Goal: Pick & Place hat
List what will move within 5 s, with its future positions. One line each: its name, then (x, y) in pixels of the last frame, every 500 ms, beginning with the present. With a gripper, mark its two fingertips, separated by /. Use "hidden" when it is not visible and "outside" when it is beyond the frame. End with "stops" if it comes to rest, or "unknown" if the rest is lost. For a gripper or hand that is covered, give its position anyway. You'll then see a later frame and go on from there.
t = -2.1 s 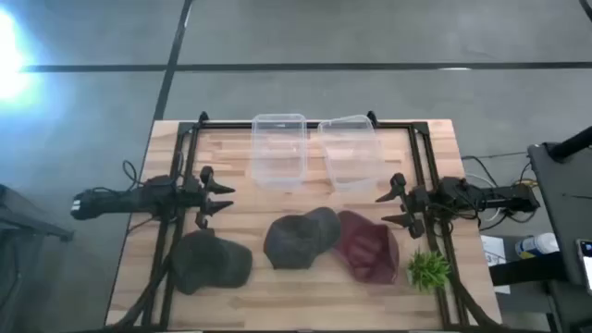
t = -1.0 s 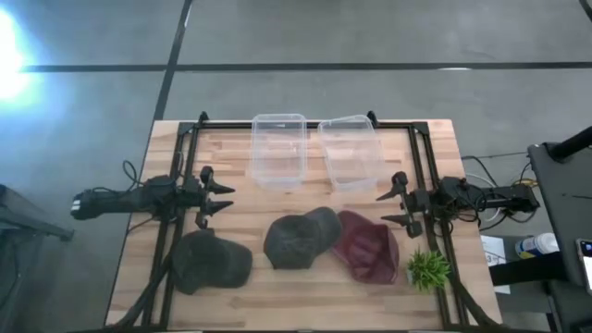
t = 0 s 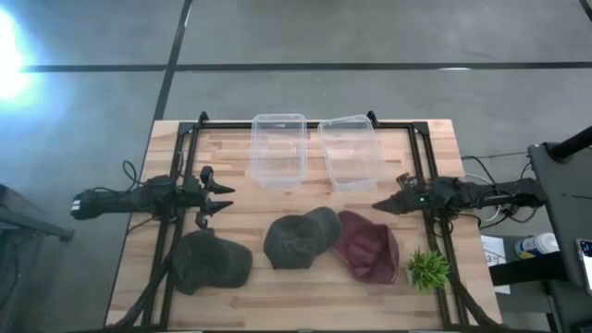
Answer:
maroon cap: (366, 247) (366, 247) (366, 247) (367, 228) (368, 167) (367, 120) (355, 134) (348, 146) (347, 152) stops
dark gray cap: (301, 239) (301, 239) (301, 239) (301, 232) (302, 216) (301, 206) stops
robot's left gripper: (233, 192)/(232, 203) (233, 192)/(232, 203) (233, 192)/(232, 203) (233, 192)/(232, 203) (233, 192)/(232, 203) (233, 192)/(232, 203) (233, 192)/(232, 203) (232, 191)/(230, 200) (228, 173)/(225, 175) (243, 200)/(243, 208) (249, 220)/(249, 229)
robot's right gripper: (374, 208)/(372, 209) (382, 225)/(390, 216) (380, 237)/(384, 227) (370, 227)/(370, 227) (375, 136)/(375, 136) (357, 110)/(357, 110) (358, 138)/(358, 138) (344, 141)/(348, 139) (335, 154)/(345, 145) (327, 202)/(331, 188) (299, 231)/(302, 217)

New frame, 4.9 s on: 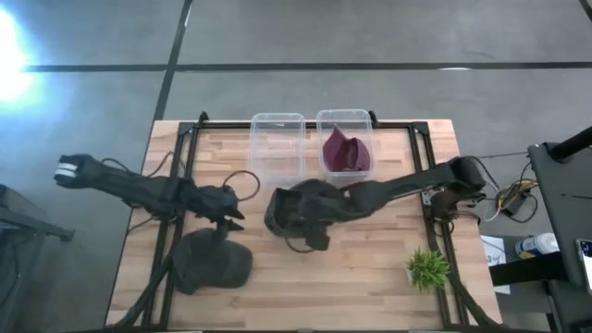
dark gray cap: (300, 208) (300, 208) (297, 210) (289, 160) (280, 109) (267, 133) (278, 148) (276, 151) (274, 154) stops
dark gray cap: (211, 262) (211, 262) (211, 262) (211, 262) (211, 262) (211, 262) (211, 262) (223, 261) (236, 260) (251, 259) (271, 259)
robot's left gripper: (247, 220)/(247, 229) (257, 222)/(257, 232) (256, 220)/(256, 229) (253, 191)/(252, 201) (248, 175)/(250, 185) (239, 169)/(242, 179) (231, 179)/(234, 189) (214, 221)/(215, 230) (216, 262)/(216, 268) (283, 248)/(284, 253) (278, 253)/(277, 259)
robot's right gripper: (303, 228)/(305, 214) (287, 243)/(288, 230) (283, 237)/(283, 237) (287, 170)/(287, 170) (271, 108)/(271, 108) (268, 119)/(268, 119) (278, 136)/(279, 134) (281, 150)/(286, 137) (290, 157)/(297, 143) (313, 174)/(320, 162) (343, 235)/(352, 226)

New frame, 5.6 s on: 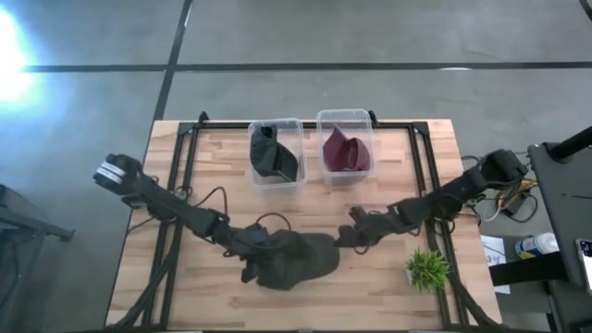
maroon cap: (347, 152) (347, 152) (347, 152) (348, 152) (352, 152) (355, 152) (358, 152) stops
dark gray cap: (273, 155) (273, 155) (273, 155) (275, 152) (282, 142) (282, 142) (286, 144) (290, 145) stops
dark gray cap: (295, 259) (294, 234) (292, 208) (294, 172) (301, 136) (311, 92) (302, 111) (292, 136) (291, 141) stops
clear plastic bin: (277, 155) (277, 155) (277, 155) (280, 151) (290, 140) (288, 141) (290, 141) stops
clear plastic bin: (346, 147) (346, 147) (346, 147) (347, 147) (352, 146) (354, 146) (357, 146) stops
robot's left gripper: (277, 267)/(277, 273) (284, 272)/(284, 277) (281, 254)/(281, 259) (228, 170)/(230, 176) (243, 185)/(245, 192) (241, 185)/(243, 192) (242, 185)/(244, 191) (242, 185)/(244, 191) (242, 185)/(244, 191) (243, 182)/(245, 188) (261, 202)/(261, 207)
robot's right gripper: (332, 247)/(339, 247) (325, 258)/(331, 257) (314, 249)/(315, 249) (330, 142)/(330, 142) (309, 139)/(309, 139) (321, 116)/(322, 116) (309, 135)/(309, 135) (305, 144)/(305, 144) (291, 146)/(298, 139) (307, 158)/(314, 143) (358, 179)/(365, 170)

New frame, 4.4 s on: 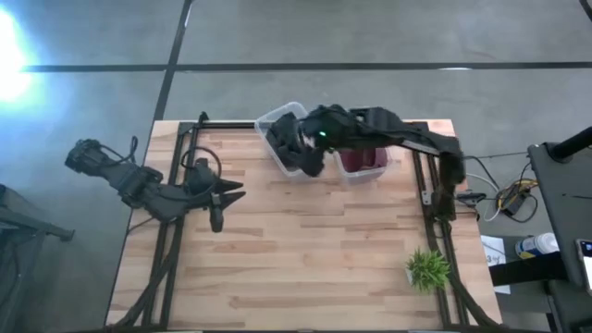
robot's left gripper: (242, 184)/(244, 190) (259, 203)/(260, 209) (260, 184)/(261, 188) (244, 165)/(245, 169) (228, 175)/(231, 178) (220, 174)/(222, 177) (219, 175)/(222, 179) (219, 175)/(222, 179) (220, 175)/(222, 178) stops
robot's right gripper: (302, 150)/(311, 136) (343, 183)/(349, 172) (342, 175)/(343, 167) (320, 148)/(320, 140) (287, 176)/(295, 166) (279, 176)/(287, 167) (261, 169)/(268, 161) (314, 150)/(316, 139) (319, 126)/(319, 126) (319, 137)/(319, 137) (320, 133)/(320, 133)

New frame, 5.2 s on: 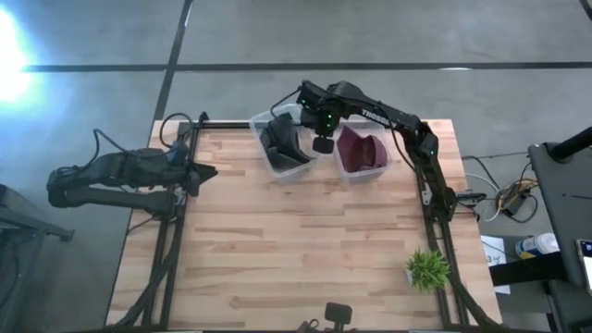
dark gray cap: (283, 146) (280, 147) (271, 151) stops
dark gray cap: (284, 142) (281, 143) (273, 148) stops
clear plastic bin: (285, 142) (281, 145) (272, 150) stops
clear plastic bin: (359, 145) (359, 145) (359, 145) (359, 145) (359, 145) (354, 151) (352, 155) (352, 155) (352, 155) (352, 153) (352, 150)
robot's right gripper: (320, 134)/(320, 134) (316, 156)/(316, 155) (302, 172)/(302, 172) (325, 149)/(325, 149) (349, 166)/(349, 166) (339, 176)/(339, 176) (331, 174)/(331, 174) (339, 163)/(339, 163) (353, 202)/(353, 202) (347, 193)/(347, 193) (347, 184)/(347, 184)

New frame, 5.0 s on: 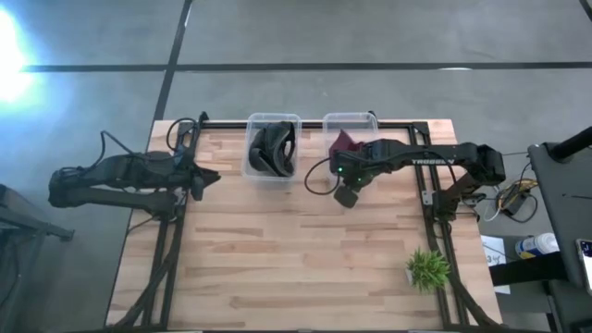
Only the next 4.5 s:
robot's left gripper: (222, 174)/(225, 178) (236, 180)/(236, 185) (207, 174)/(207, 178) (223, 194)/(220, 200) (225, 201)/(222, 207) stops
robot's right gripper: (347, 184)/(347, 184) (339, 190)/(339, 190) (395, 181)/(395, 181) (391, 191)/(391, 190) (395, 185)/(395, 185) (383, 183)/(383, 183) (374, 187)/(374, 187) (373, 182)/(373, 182) (373, 185)/(373, 185) (380, 206)/(380, 206)

